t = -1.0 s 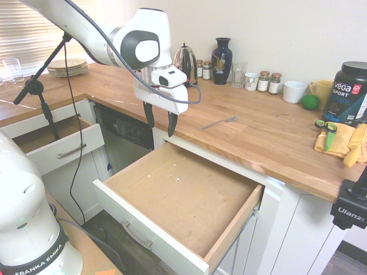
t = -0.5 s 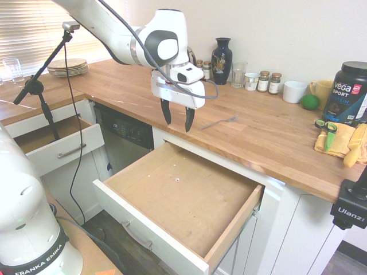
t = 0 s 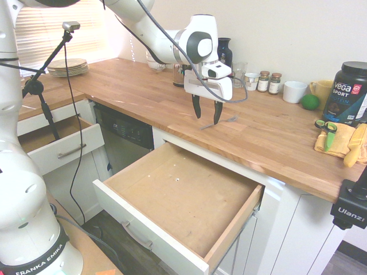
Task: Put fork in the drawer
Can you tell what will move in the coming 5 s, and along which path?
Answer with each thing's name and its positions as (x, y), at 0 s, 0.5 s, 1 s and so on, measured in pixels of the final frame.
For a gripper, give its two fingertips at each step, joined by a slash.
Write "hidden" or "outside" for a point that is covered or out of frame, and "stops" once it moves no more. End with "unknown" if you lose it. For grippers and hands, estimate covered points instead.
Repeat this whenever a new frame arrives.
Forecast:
silver fork: (220, 122) (220, 122) (220, 122) (220, 122) (220, 122) (220, 122) (219, 122) (218, 122) (218, 120) (217, 112) (206, 118)
gripper: (216, 122)/(200, 116) (224, 119)/(210, 114) (229, 122)/(215, 116) (230, 123)/(216, 117) (232, 124)/(218, 117) (229, 123)/(220, 119) (224, 121)/(221, 119) (221, 120)/(221, 120) (221, 118)/(221, 118) (222, 108)/(222, 108) (208, 115)/(208, 115)

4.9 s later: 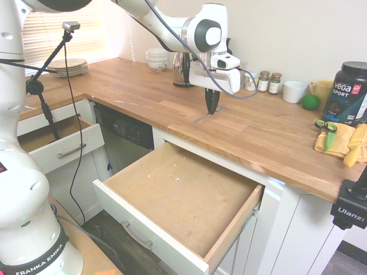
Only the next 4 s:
silver fork: (209, 113) (192, 139) (183, 160) (181, 164) (179, 168) (176, 172) (171, 181) (168, 190) (167, 197)
gripper: (212, 113)/(212, 113) (195, 138)/(195, 138) (187, 156)/(187, 156) (185, 159)/(185, 159) (182, 163)/(182, 163) (179, 168)/(179, 168) (173, 177)/(173, 177) (171, 188)/(171, 188) (170, 194)/(170, 194)

